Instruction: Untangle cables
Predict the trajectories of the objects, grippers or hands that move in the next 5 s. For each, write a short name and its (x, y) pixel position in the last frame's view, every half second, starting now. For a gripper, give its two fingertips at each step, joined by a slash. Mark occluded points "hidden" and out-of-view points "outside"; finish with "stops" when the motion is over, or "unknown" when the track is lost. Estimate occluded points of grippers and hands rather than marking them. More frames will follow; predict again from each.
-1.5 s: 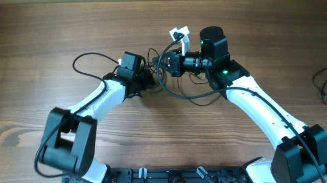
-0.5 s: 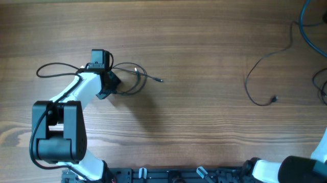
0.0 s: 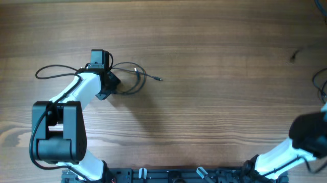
black cable with silver plug: (310, 48) (298, 40) (286, 32) (284, 30) stops
coiled black cable: (133, 78) (139, 76) (145, 74) (145, 77) (142, 81) (140, 83) (136, 84) (145, 79) (151, 78) (172, 74) (250, 62)
robot's left gripper: (111, 88)/(111, 88) (111, 88)/(111, 88) (146, 76)/(146, 76) (142, 75)/(157, 68) (89, 82)/(106, 63) (78, 94)/(88, 71) stops
robot's right gripper: outside (312, 2)/(325, 7) (309, 6)/outside (199, 33)/(220, 37) (141, 70)/(160, 65) (134, 76)/(152, 68) (140, 75)/(140, 75) (151, 72)/(168, 58) (160, 78)/(172, 66) (180, 68)/(181, 68) (278, 63)/(279, 63)

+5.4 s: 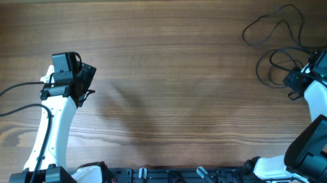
robot's right gripper: (298, 81)/(299, 81) (304, 64)/outside outside (321, 14)/outside outside (323, 60)/outside outside outside (266, 99)/(303, 94) (237, 93)/(265, 89) (234, 94)/(260, 91)

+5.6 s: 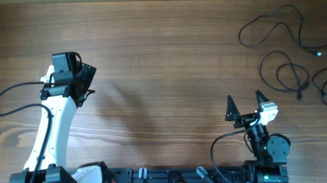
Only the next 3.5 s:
robot's left gripper: (79, 94)/(88, 71) (79, 94)/(88, 71) (79, 94)/(88, 71) (74, 92)/(84, 67) (65, 119)/(78, 103) (82, 97)/(106, 94) (89, 97)/(115, 97) (91, 96)/(118, 98)
robot's right gripper: (229, 96)/(256, 91) (235, 94)/(264, 91) (238, 93)/(267, 92) stops

